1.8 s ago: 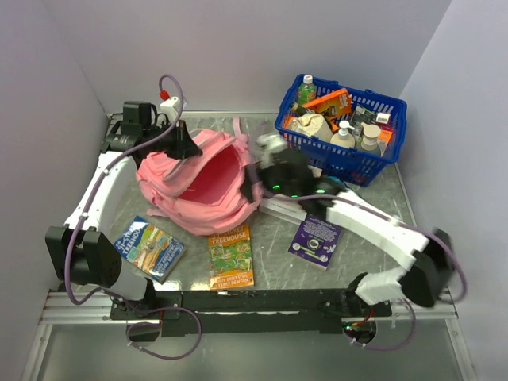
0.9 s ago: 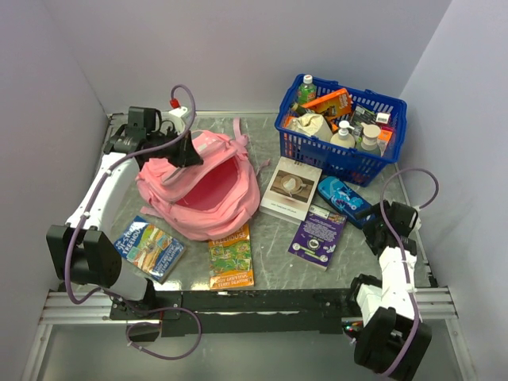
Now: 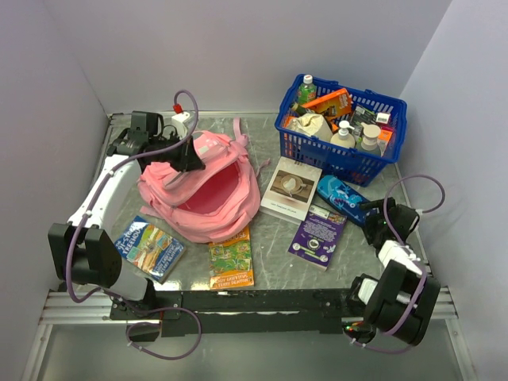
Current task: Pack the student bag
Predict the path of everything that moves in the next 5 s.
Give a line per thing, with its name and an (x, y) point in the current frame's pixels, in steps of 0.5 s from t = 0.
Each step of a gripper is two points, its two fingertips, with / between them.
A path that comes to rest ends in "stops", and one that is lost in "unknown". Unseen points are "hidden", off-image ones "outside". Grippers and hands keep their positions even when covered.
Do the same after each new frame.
pink backpack: (200, 187) (202, 187) (209, 181) (212, 179) (212, 179) (212, 179) (212, 179) (212, 181) (210, 185) (205, 189) (205, 193)
blue pencil case: (344, 200) (340, 195) (337, 190) (336, 185) (336, 182) (336, 178) (325, 177) (288, 172) (244, 164) (227, 168) (228, 175)
robot's left gripper: (205, 166)/(205, 166) (209, 166)/(209, 166) (221, 166)/(221, 166) (224, 164)/(224, 164) (223, 164)/(223, 164) (222, 166)/(222, 166) (221, 165)/(221, 165) (221, 164)/(221, 164) (217, 155)/(217, 155) (211, 160)/(211, 160) (211, 163)/(211, 163)
robot's right gripper: (359, 204)/(363, 226) (354, 201)/(357, 220) (350, 197)/(353, 210) (335, 190)/(342, 201) (340, 184)/(346, 192) (341, 181)/(345, 188) (340, 178)/(346, 183) (289, 184)/(294, 188) (253, 159)/(260, 162) (227, 175)/(246, 179) (256, 192)/(272, 192)

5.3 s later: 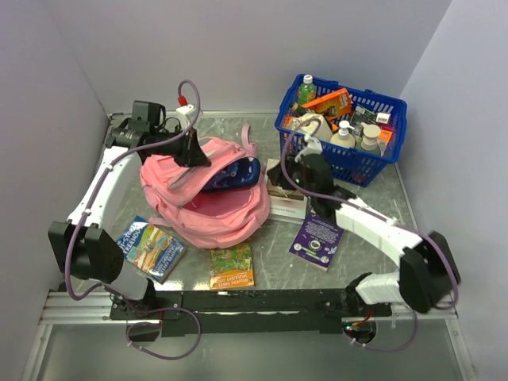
blue pencil case: (229, 175) (222, 177) (214, 180) (215, 183) hidden hidden hidden hidden hidden hidden hidden
robot's left gripper: (211, 163)/(211, 163) (211, 163)/(211, 163) (211, 163)/(211, 163) (216, 168)/(216, 168) (191, 162)/(200, 169) (151, 172)/(158, 180) (143, 168)/(151, 175) (141, 171)/(150, 180) (142, 173)/(151, 183) (137, 177)/(145, 184) (138, 183)/(145, 190)
robot's right gripper: (267, 172)/(277, 173) (246, 172)/(253, 172) (230, 186)/(236, 186) (233, 197)/(248, 190) (205, 228)/(221, 216) (170, 242)/(193, 228) (166, 239)/(194, 237) (158, 242)/(187, 245) (165, 241)/(191, 247) (172, 237)/(188, 242) (187, 243)/(187, 243)

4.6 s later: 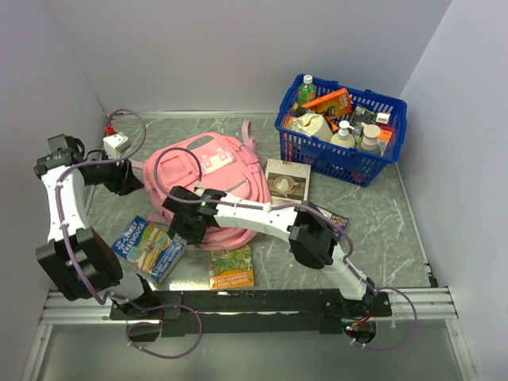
pink backpack: (207, 190) (207, 190) (208, 191) (207, 192) (205, 194) (201, 191) (197, 189) (206, 193) (214, 196) stops
robot's left gripper: (136, 177)/(144, 184) (138, 183)/(145, 190) (149, 189)/(155, 201) (171, 198)/(169, 223) (178, 203)/(174, 223) (181, 207)/(181, 207) (182, 193)/(182, 193) (192, 203)/(192, 203) (197, 206)/(197, 206) stops
robot's right gripper: (173, 237)/(188, 242) (190, 243)/(190, 243) (227, 238)/(227, 238) (249, 232)/(249, 232) (259, 230)/(261, 230) (246, 220)/(246, 220) (223, 227)/(249, 230) (212, 225)/(236, 231) (210, 231)/(226, 236) (208, 224)/(220, 228) (218, 226)/(219, 226)

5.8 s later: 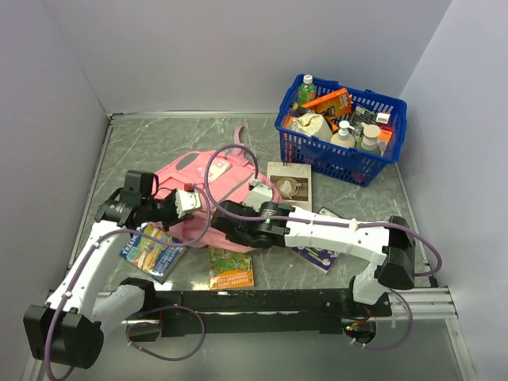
pink backpack: (216, 200) (213, 205) (212, 207) (211, 208) (211, 208) (212, 209) (213, 210) (213, 204) (209, 201) stops
robot's left gripper: (192, 215)/(192, 215) (187, 223)/(187, 224) (182, 192)/(188, 222) (219, 221)/(224, 245) (223, 217)/(230, 241) (229, 232)/(229, 236) (224, 234)/(224, 237) (197, 217)/(197, 217) (214, 213)/(220, 240) (235, 207)/(245, 230) (230, 207)/(241, 228)
robot's right gripper: (235, 232)/(235, 232) (245, 233)/(245, 233) (248, 238)/(248, 238) (244, 240)/(244, 240) (243, 242)/(243, 242) (244, 240)/(244, 240) (260, 227)/(260, 227) (262, 209)/(262, 209) (258, 214)/(258, 214) stops

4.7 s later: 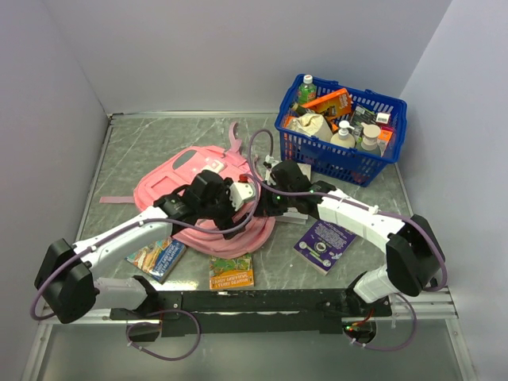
pink backpack: (206, 201) (209, 199) (211, 197) (200, 204) (196, 202) (205, 188) (197, 207) (190, 221) stops
robot's left gripper: (233, 205)/(244, 229) (234, 219)/(234, 219) (221, 208)/(221, 208) (207, 219)/(207, 219) (209, 210)/(209, 210) (210, 192)/(210, 192) (188, 230)/(183, 259) (221, 213)/(221, 244) (225, 221)/(231, 242) (230, 227)/(233, 243) (232, 237)/(232, 237)
robot's right gripper: (255, 214)/(255, 214) (254, 216)/(254, 216) (254, 206)/(254, 206) (250, 199)/(250, 199) (246, 183)/(246, 183) (253, 165)/(253, 165) (242, 224)/(242, 224) (239, 227)/(239, 227) (237, 230)/(237, 230) (235, 234)/(235, 234) (241, 235)/(241, 235)

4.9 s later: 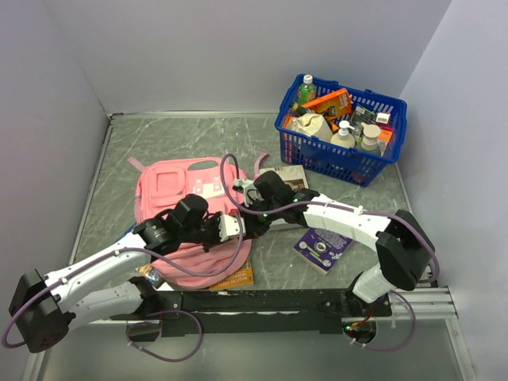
pink backpack: (193, 222) (197, 218) (198, 217) (200, 215) (201, 212) (198, 208) (196, 205) (196, 204) (196, 204) (198, 202) (199, 200)
robot's left gripper: (232, 238)/(232, 238) (230, 236)/(230, 236) (228, 237)/(228, 237) (227, 236)/(227, 236) (224, 223)/(224, 223) (219, 215)/(219, 215) (216, 207)/(216, 207) (215, 205)/(215, 205) (215, 201)/(215, 201) (217, 198)/(217, 198) (224, 203)/(224, 203)
robot's right gripper: (239, 237)/(239, 237) (241, 226)/(241, 226) (242, 217)/(242, 217) (245, 203)/(245, 202) (255, 187)/(268, 182) (258, 205)/(270, 200) (250, 204)/(261, 196) (245, 213)/(255, 204) (250, 199)/(252, 198) (254, 203)/(256, 202) (254, 211)/(254, 211)

